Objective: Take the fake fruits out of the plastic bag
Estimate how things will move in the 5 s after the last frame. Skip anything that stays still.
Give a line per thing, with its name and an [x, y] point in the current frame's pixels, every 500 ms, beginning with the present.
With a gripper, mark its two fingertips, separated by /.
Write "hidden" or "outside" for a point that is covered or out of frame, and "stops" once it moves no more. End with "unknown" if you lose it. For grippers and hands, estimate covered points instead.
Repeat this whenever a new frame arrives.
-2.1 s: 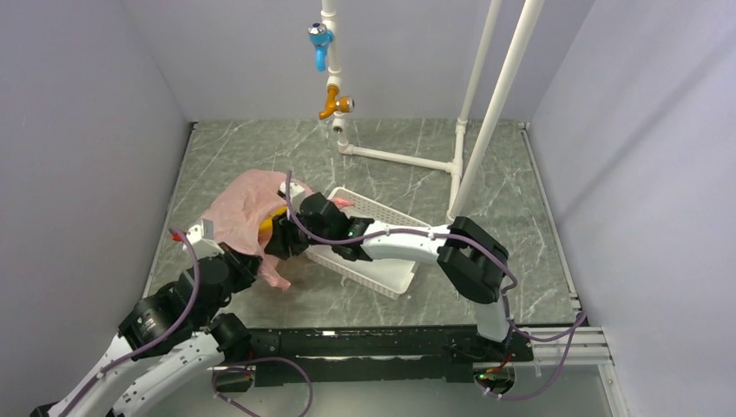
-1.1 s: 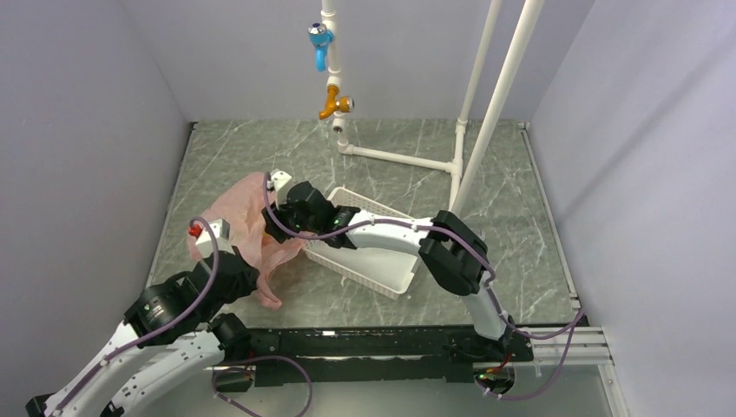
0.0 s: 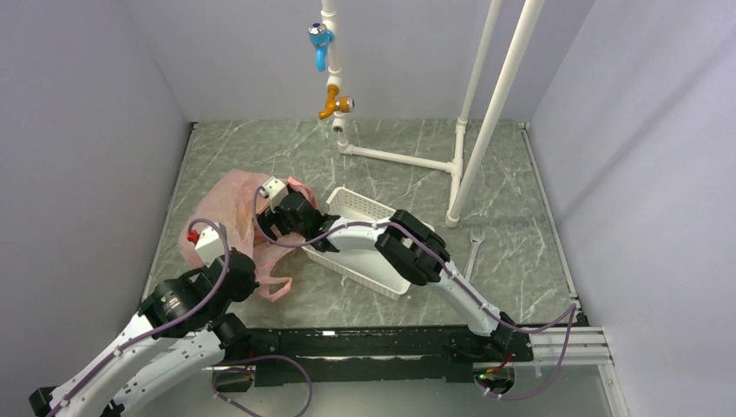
yellow banana bunch: hidden [254, 210] [253, 210] [252, 211] [256, 219] [268, 225] [284, 208] [340, 213] [358, 216] [369, 219] [362, 222]
robot's left gripper: [252, 273]/[252, 273] [255, 272]/[255, 272] [255, 273]/[255, 273] [256, 271]/[256, 271] [254, 264]/[254, 264] [250, 265]/[250, 265] [246, 266]/[246, 266] [241, 267]/[241, 267] [222, 262]/[222, 262] [205, 266]/[205, 266] [200, 270]/[200, 270]
robot's right gripper: [262, 227]/[284, 206] [263, 207]/[282, 199] [256, 210]/[272, 206] [261, 211]/[268, 209] [260, 213]/[266, 211] [280, 216]/[286, 215] [299, 199]/[306, 197] [355, 209]/[362, 206] [399, 213]/[405, 213] [393, 210]/[398, 211] [382, 214]/[387, 215]

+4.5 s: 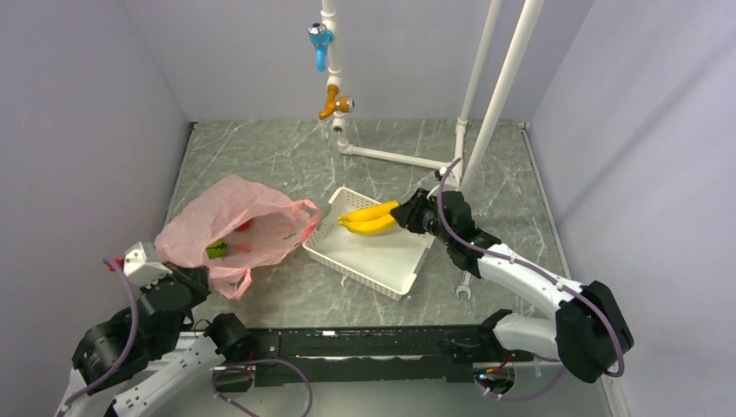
pink plastic bag: [235, 229] [233, 230] [232, 230] [232, 230] [232, 230] [231, 231] [230, 233] [227, 238] stops
yellow banana bunch: [369, 219] [362, 222] [355, 224] [356, 227] stops
red round fruit: [240, 220] [240, 220] [240, 220] [240, 220] [240, 220] [240, 221] [240, 224] [239, 235] hidden hidden hidden
robot's left gripper: [205, 267]/[205, 267] [200, 270]/[200, 270] [203, 268]/[203, 268] [205, 267]/[205, 267] [205, 267]/[205, 267] [207, 266]/[207, 266] [215, 264]/[215, 264] [208, 263]/[208, 263] [227, 269]/[227, 269] stops
robot's right gripper: [393, 210]/[398, 211] [382, 214]/[387, 215] [375, 214]/[380, 214] [372, 220]/[387, 220] [357, 216]/[381, 208] [266, 244]/[278, 234] [239, 243]/[250, 234] [249, 236]/[260, 228] [244, 248]/[259, 237] [237, 259]/[258, 242] [216, 249]/[238, 226]

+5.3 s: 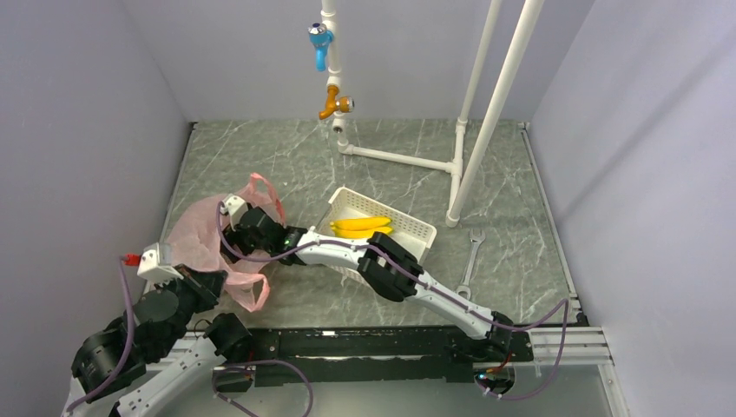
pink plastic bag: [223, 240] [224, 241] [220, 243] [221, 243] [221, 241] [226, 241] [241, 238] [249, 232] [254, 236] stops
red round fruit: hidden [227, 237] [227, 237] hidden [227, 237] [231, 237] [253, 238] [272, 234] [269, 236] [271, 236] hidden
robot's left gripper: [224, 271]/[224, 271] [224, 271]/[224, 271] [230, 267]/[230, 267] [224, 267]/[224, 267] [223, 264]/[223, 264] [223, 263]/[223, 263] [230, 244]/[230, 244] [195, 206]/[195, 206] [208, 220]/[208, 220] [210, 223]/[210, 223] [213, 227]/[213, 227]
robot's right gripper: [223, 250]/[241, 230] [242, 244]/[246, 240] [259, 212]/[269, 204] [266, 235]/[290, 220] [282, 240]/[308, 226] [276, 201]/[288, 195] [303, 217]/[304, 217] [301, 243]/[301, 243] [303, 258]/[323, 241] [283, 216]/[292, 208] [272, 250]/[272, 249]

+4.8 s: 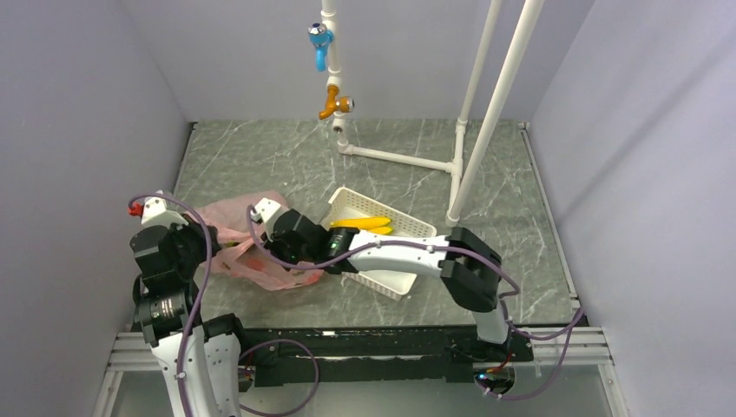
pink plastic bag: [253, 240] [253, 237] [248, 231] [252, 223] stops
red round fruit: hidden hidden hidden hidden hidden [252, 206] [284, 213] [326, 221] hidden hidden hidden
green round fruit: [239, 243] hidden hidden hidden hidden hidden hidden [240, 219] stops
robot's left gripper: [213, 227]/[213, 227] [212, 223]/[212, 223] [213, 210]/[213, 210] [216, 207]/[216, 207] [219, 209]/[219, 209] [217, 216]/[217, 216] [216, 225]/[216, 225] stops
robot's right gripper: [273, 253]/[273, 253] [263, 240]/[263, 239] [249, 254]/[250, 252] [257, 233]/[270, 214] [256, 233]/[268, 214] [257, 229]/[268, 212] [253, 230]/[266, 213] [313, 237]/[327, 219] [391, 240]/[410, 232] [387, 245]/[406, 237] [388, 248]/[412, 238]

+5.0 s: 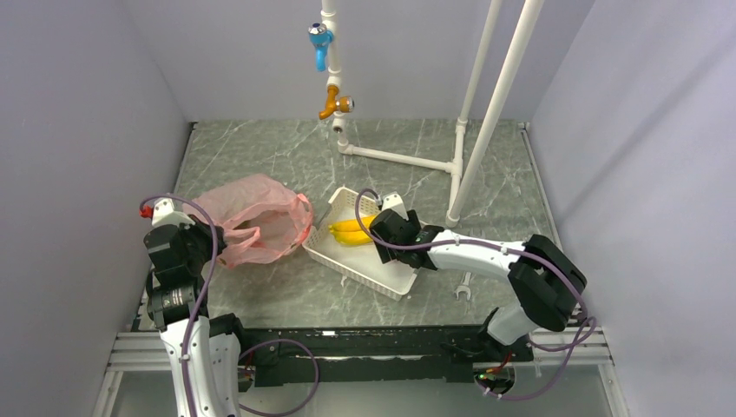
pink plastic bag: [251, 220] [251, 220] [251, 220] [249, 219] [248, 219] [247, 217] [246, 214] [244, 217] [242, 223] [240, 231] [237, 243]
green round fruit: [240, 219] [240, 219] [240, 219] [239, 222] [238, 226] hidden hidden hidden [230, 233] hidden hidden
robot's left gripper: [220, 228]/[220, 228] [220, 228]/[220, 228] [220, 227]/[220, 227] [215, 219]/[215, 219] [216, 221]/[216, 221] [222, 214]/[222, 214] [231, 214]/[231, 214] [228, 218]/[228, 218] [210, 223]/[210, 223] [232, 212]/[232, 212] [229, 195]/[229, 195]
robot's right gripper: [388, 248]/[412, 238] [366, 235]/[394, 221] [291, 250]/[303, 235] [254, 250]/[265, 237] [249, 219]/[263, 208] [241, 238]/[262, 217] [224, 233]/[243, 209] [236, 231]/[242, 223] [257, 226]/[259, 223] [254, 232]/[263, 220] [251, 240]/[268, 220]

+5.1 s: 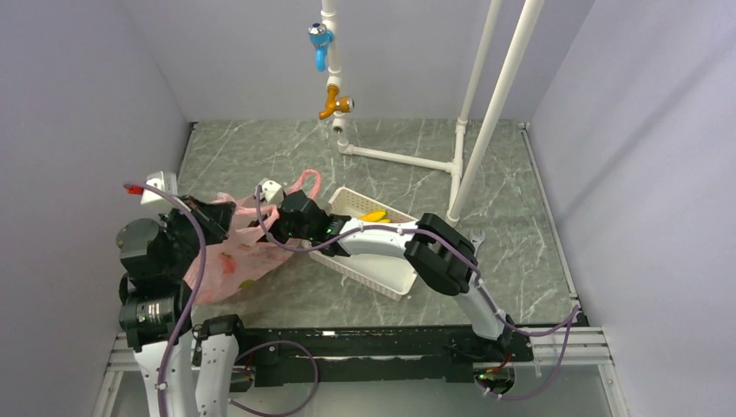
pink plastic bag: [236, 245] [232, 255] [224, 259] [220, 259] [217, 257] [226, 238] [232, 253] [230, 264] [226, 266] [222, 268] [221, 274]
robot's left gripper: [232, 202]/[232, 202] [234, 215]/[234, 215] [226, 220]/[226, 220] [212, 232]/[212, 232] [222, 225]/[222, 225] [243, 200]/[243, 200] [240, 197]/[240, 197] [233, 216]/[233, 216] [224, 218]/[224, 218] [219, 222]/[219, 222] [213, 232]/[213, 232]
robot's right gripper: [251, 242]/[269, 219] [253, 265]/[268, 239] [258, 256]/[266, 243] [262, 241]/[265, 236] [251, 248]/[263, 231] [247, 248]/[263, 228] [251, 254]/[271, 228] [252, 280]/[265, 252] [241, 279]/[252, 254] [248, 270]/[255, 257] [252, 233]/[259, 224]

